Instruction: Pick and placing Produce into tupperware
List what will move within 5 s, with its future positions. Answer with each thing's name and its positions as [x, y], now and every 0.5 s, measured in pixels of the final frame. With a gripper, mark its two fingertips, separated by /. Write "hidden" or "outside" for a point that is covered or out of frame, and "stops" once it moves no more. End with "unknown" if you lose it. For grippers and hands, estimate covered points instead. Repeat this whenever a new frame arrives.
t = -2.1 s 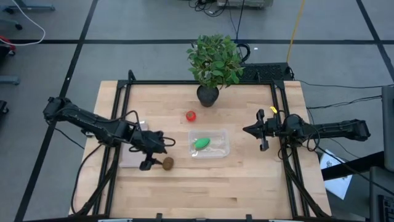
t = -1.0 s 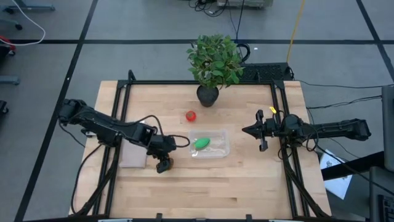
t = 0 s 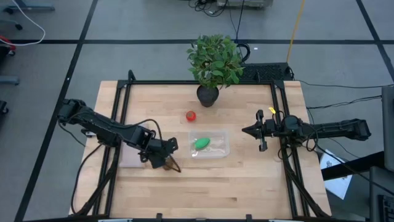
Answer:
robot's left gripper: [173, 153]/[163, 156] [176, 158]/[166, 160] [173, 161]/[163, 163] [175, 160]/[161, 160] [175, 164]/[162, 160] [175, 166]/[162, 162] [178, 166]/[164, 163] [177, 166]/[166, 163] [176, 164]/[168, 162] [181, 158]/[173, 159] [189, 153]/[182, 160]

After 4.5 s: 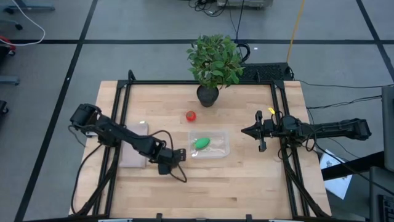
brown kiwi: hidden hidden hidden [184, 142] [179, 129] [175, 126] [170, 124] [162, 122] stops
robot's left gripper: [181, 158]/[173, 159] [189, 153]/[182, 160] [192, 145]/[186, 155] [192, 138]/[188, 149] [180, 118]/[179, 130] [178, 119]/[176, 130] [178, 123]/[176, 134] [168, 116]/[166, 127] stops

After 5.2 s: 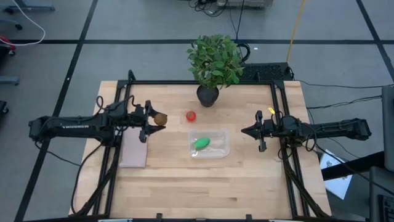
brown kiwi: [161, 120] [174, 119] [186, 117] [198, 115] [209, 113] [213, 115] [208, 117] [210, 119] [213, 124] [216, 132] [219, 139]
robot's left gripper: [167, 116]/[166, 127] [180, 116]/[178, 126] [195, 114]/[191, 124] [203, 112]/[200, 122] [215, 112]/[211, 122] [219, 114]/[215, 124] [210, 117]/[207, 126] [209, 115]/[206, 125] [215, 123]/[211, 132] [219, 131]/[212, 139] [222, 134]/[215, 142]

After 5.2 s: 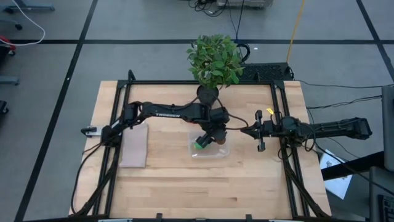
robot's left gripper: [223, 134]/[216, 141] [221, 136]/[215, 142] [221, 137]/[212, 142] [221, 141]/[212, 143] [220, 140]/[212, 143] [220, 140]/[212, 142] [220, 138]/[212, 141] [220, 138]/[211, 142] [220, 135]/[209, 139] [219, 133]/[208, 138] [219, 136]/[211, 140]

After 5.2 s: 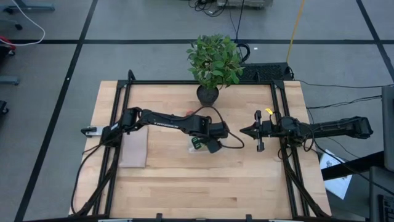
robot's left gripper: [218, 136]/[214, 138] [211, 132]/[211, 132] [199, 112]/[199, 112] [181, 105]/[181, 105] [170, 109]/[170, 109] [169, 113]/[169, 113] [163, 112]/[163, 112] [165, 114]/[165, 114] [161, 113]/[161, 113] [161, 117]/[161, 117] [161, 122]/[161, 122]

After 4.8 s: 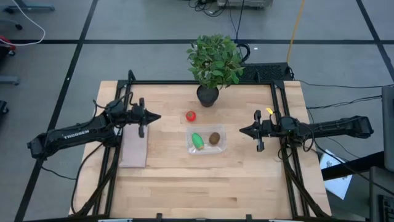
robot's left gripper: [161, 117]/[161, 117] [159, 124]/[159, 124] [160, 113]/[160, 114] [160, 101]/[160, 102] [165, 90]/[165, 91] [178, 88]/[178, 88] [186, 87]/[186, 87] [189, 89]/[189, 89] [189, 93]/[189, 93] [191, 94]/[191, 94] [190, 96]/[190, 97]

